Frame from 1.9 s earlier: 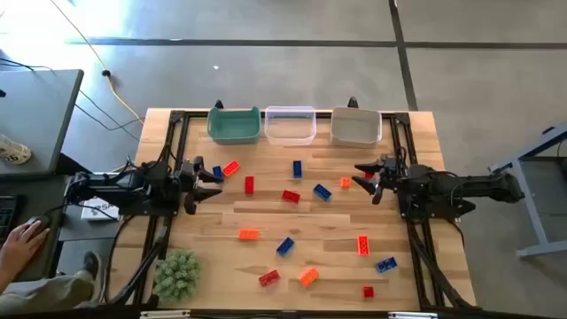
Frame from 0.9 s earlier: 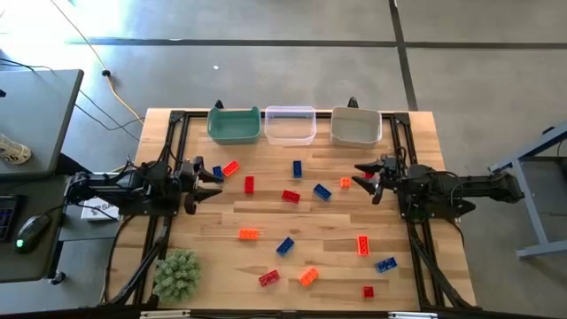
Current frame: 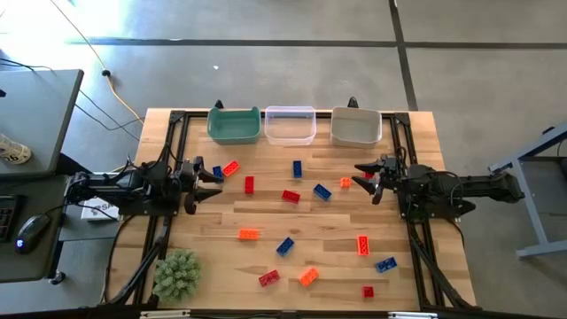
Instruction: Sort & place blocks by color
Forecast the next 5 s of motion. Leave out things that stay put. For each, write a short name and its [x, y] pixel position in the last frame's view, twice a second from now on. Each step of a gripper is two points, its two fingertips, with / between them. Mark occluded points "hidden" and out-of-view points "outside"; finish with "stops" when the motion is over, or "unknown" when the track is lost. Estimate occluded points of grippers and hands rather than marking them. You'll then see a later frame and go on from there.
robot's right gripper: [352, 177]/[354, 166] [352, 177]/[354, 166] [352, 177]/[354, 166] [352, 177]/[354, 166] [352, 177]/[354, 166] [352, 177]/[354, 167] [357, 167]/[359, 157] [351, 158]/[358, 148] [332, 173]/[339, 165] [321, 182]/[329, 173] [320, 193]/[329, 185]

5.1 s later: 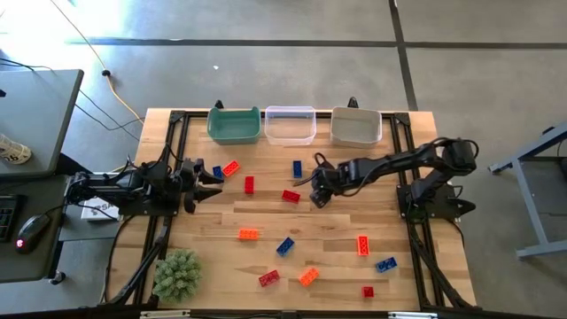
robot's left gripper: [224, 183]/[223, 192] [224, 183]/[223, 191] [224, 183]/[223, 191] [224, 183]/[223, 191] [224, 183]/[223, 190] [224, 181]/[223, 187] [221, 170]/[219, 179] [227, 159]/[229, 169] [228, 150]/[234, 158] [229, 152]/[236, 159] [232, 158]/[238, 165]
robot's right gripper: [320, 193]/[329, 185] [319, 193]/[328, 185] [318, 192]/[327, 184] [319, 196]/[328, 188] [321, 197]/[327, 192] [320, 193]/[325, 190] [322, 167]/[327, 164] [335, 136]/[340, 134] [349, 121]/[355, 120] [354, 127]/[359, 126] [353, 134]/[359, 132]

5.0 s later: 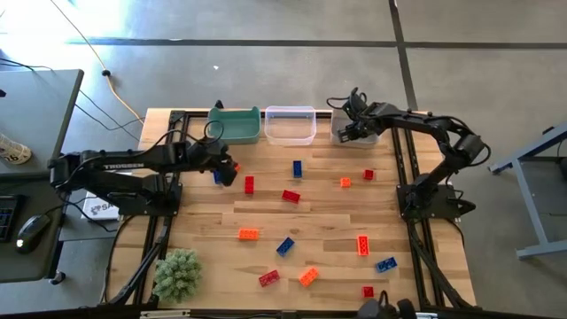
orange brick: [230, 168] [230, 168] [230, 168] [230, 168] [231, 167] [231, 166] [233, 163] [240, 154] [247, 145] [244, 134] [237, 121]
robot's left gripper: [232, 158]/[238, 165] [233, 162]/[239, 169] [231, 159]/[238, 167] [227, 157]/[235, 164] [226, 162]/[234, 169] [228, 161]/[237, 168] [228, 165]/[236, 172] [231, 166]/[235, 169] [247, 148]/[251, 152] [243, 120]/[248, 123] [230, 111]/[236, 114]
robot's right gripper: [353, 134]/[359, 132] [352, 135]/[360, 132] [351, 130]/[359, 127] [350, 129]/[358, 126] [350, 129]/[358, 126] [349, 129]/[358, 127] [349, 129]/[357, 127] [349, 130]/[357, 127] [348, 131]/[355, 128] [344, 134]/[351, 131] [335, 124]/[342, 122]

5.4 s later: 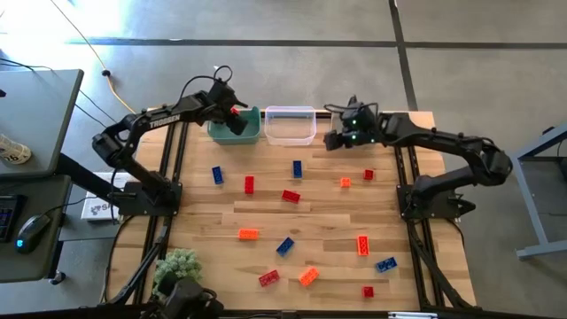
orange brick: [232, 112] [231, 126] hidden hidden hidden hidden [238, 126] stops
robot's left gripper: [231, 115]/[236, 119] [230, 115]/[237, 120] [236, 118]/[243, 124] [241, 128]/[247, 135] [234, 143]/[239, 151] [235, 154]/[241, 162] [236, 158]/[242, 165] [237, 158]/[242, 165] [236, 156]/[241, 163] stops
robot's right gripper: [324, 141]/[331, 140] [323, 159]/[331, 157] [320, 173]/[328, 170] [309, 176]/[316, 172] [291, 187]/[296, 177] [291, 198]/[295, 186] [292, 203]/[296, 191] [292, 199]/[296, 188] [292, 202]/[295, 191] [293, 202]/[297, 192] [296, 200]/[299, 192]

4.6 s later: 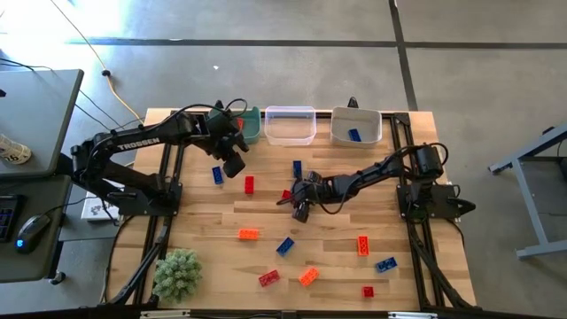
red brick: [291, 196] [291, 193] [283, 174] [286, 140] [295, 118] [296, 121] [299, 132] stops
robot's left gripper: [236, 155]/[241, 163] [236, 151]/[241, 159] [239, 145]/[243, 154] [239, 142]/[244, 152] [239, 143]/[244, 152] [239, 143]/[244, 152] [238, 141]/[243, 150] [229, 143]/[238, 151] [217, 151]/[229, 154] [209, 168]/[222, 167] [208, 176]/[221, 172]
robot's right gripper: [294, 202]/[298, 191] [296, 199]/[299, 194] [286, 186]/[289, 180] [284, 141]/[288, 136] [297, 123]/[301, 119] [298, 130]/[302, 126] [294, 129]/[303, 123] [291, 136]/[298, 130] [292, 131]/[298, 122] [290, 127]/[295, 117] [290, 127]/[295, 117]

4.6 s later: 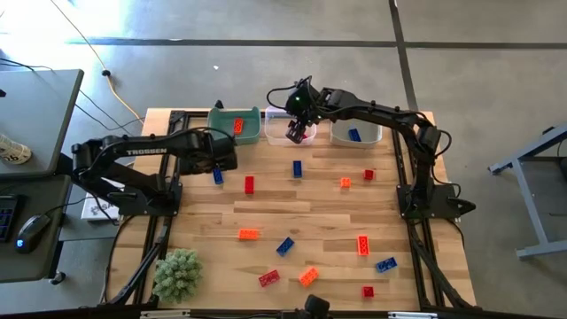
blue brick: [217, 175] [217, 175] [217, 175] [217, 175] hidden hidden hidden [257, 168] [259, 160] [260, 158] [265, 157]
robot's left gripper: [208, 170]/[221, 169] [210, 176]/[222, 173] [212, 180]/[224, 177] [212, 179]/[222, 178] [217, 180]/[223, 182] [231, 178]/[235, 182] [249, 177]/[250, 182] [260, 164]/[260, 171] [263, 158]/[263, 165] [262, 156]/[263, 163] [262, 152]/[263, 162]
robot's right gripper: [290, 127]/[295, 117] [290, 127]/[295, 117] [290, 127]/[295, 117] [290, 127]/[295, 117] [290, 130]/[294, 121] [282, 146]/[287, 140] [271, 157]/[278, 154] [266, 166]/[274, 164] [262, 158]/[270, 157] [265, 156]/[268, 156] [266, 156]/[269, 155]

